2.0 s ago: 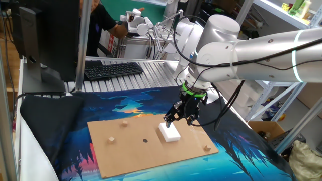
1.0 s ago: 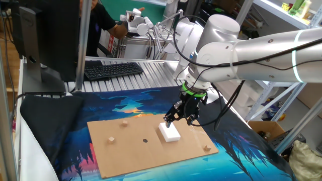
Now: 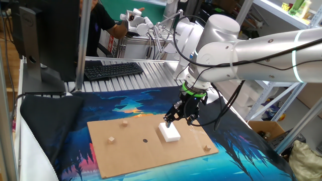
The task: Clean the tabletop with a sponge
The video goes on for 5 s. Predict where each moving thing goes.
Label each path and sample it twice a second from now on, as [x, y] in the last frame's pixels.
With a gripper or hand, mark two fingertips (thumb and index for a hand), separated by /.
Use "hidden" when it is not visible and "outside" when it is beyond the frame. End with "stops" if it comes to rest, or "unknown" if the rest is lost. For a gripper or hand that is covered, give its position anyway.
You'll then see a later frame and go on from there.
hand on the left: outside [101, 22]/[100, 29] outside outside outside outside [100, 32]/[101, 36] [100, 34]/[101, 39] outside outside outside
gripper: [168, 126]/[188, 124] [169, 127]/[186, 125] [172, 129]/[180, 128] [176, 129]/[176, 129] stops

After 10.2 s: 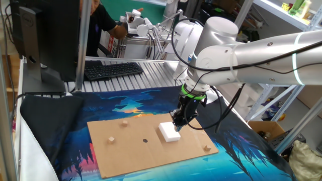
hand on the right: [131, 19]/[143, 9] [131, 19]/[143, 9] [132, 19]/[143, 9] [133, 20]/[144, 10] [133, 20]/[144, 10] [133, 20]/[144, 10] [133, 20]/[144, 11] [133, 21]/[144, 12] [133, 22]/[143, 14] stops
gripper: [176, 130]/[176, 130] [176, 130]/[176, 130] [177, 130]/[177, 130] [178, 129]/[178, 129] [178, 126]/[178, 126] [176, 122]/[176, 122] [176, 120]/[176, 120] [174, 120]/[174, 120] [173, 122]/[173, 122] [171, 123]/[174, 123] [169, 125]/[175, 124]

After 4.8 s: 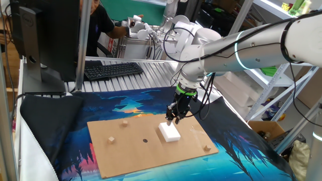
hand on the right: [133, 24]/[143, 16] [132, 25]/[144, 17] [132, 25]/[144, 17] [132, 25]/[144, 17] [132, 25]/[144, 17] [132, 25]/[144, 17] [133, 24]/[144, 16] [135, 19]/[146, 12] [137, 15]/[148, 7] [139, 12]/[150, 4] [140, 11]/[151, 3]

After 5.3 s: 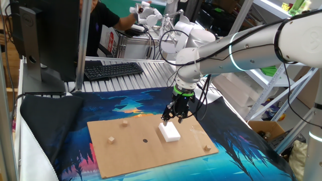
gripper: [166, 125]/[179, 122] [166, 125]/[179, 122] [165, 125]/[179, 123] [163, 125]/[180, 122] [160, 125]/[177, 122] [162, 128]/[176, 126] stops

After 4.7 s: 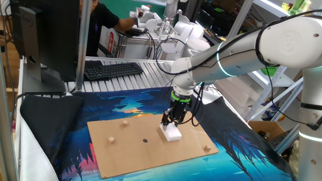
white sponge: [171, 131] [173, 130] [177, 130] [178, 130] [179, 130] [178, 130] [177, 130] [172, 131] [162, 136] [153, 141] [153, 139]
hand on the right: [140, 15]/[150, 7] [142, 14]/[151, 6] [144, 14]/[153, 6] [145, 15]/[154, 7] [145, 16]/[154, 8] [145, 16]/[154, 8] [144, 15]/[153, 8] [140, 15]/[151, 7] [133, 14]/[144, 7] [130, 15]/[142, 7] [130, 14]/[142, 6]
gripper: [165, 129]/[175, 127] [167, 128]/[177, 126] [171, 128]/[180, 125] [174, 128]/[183, 125] [173, 129]/[181, 126] [172, 129]/[181, 127] [171, 129]/[180, 126] [167, 130]/[176, 127] [156, 133]/[167, 132] [147, 138]/[159, 138] [147, 136]/[159, 135]

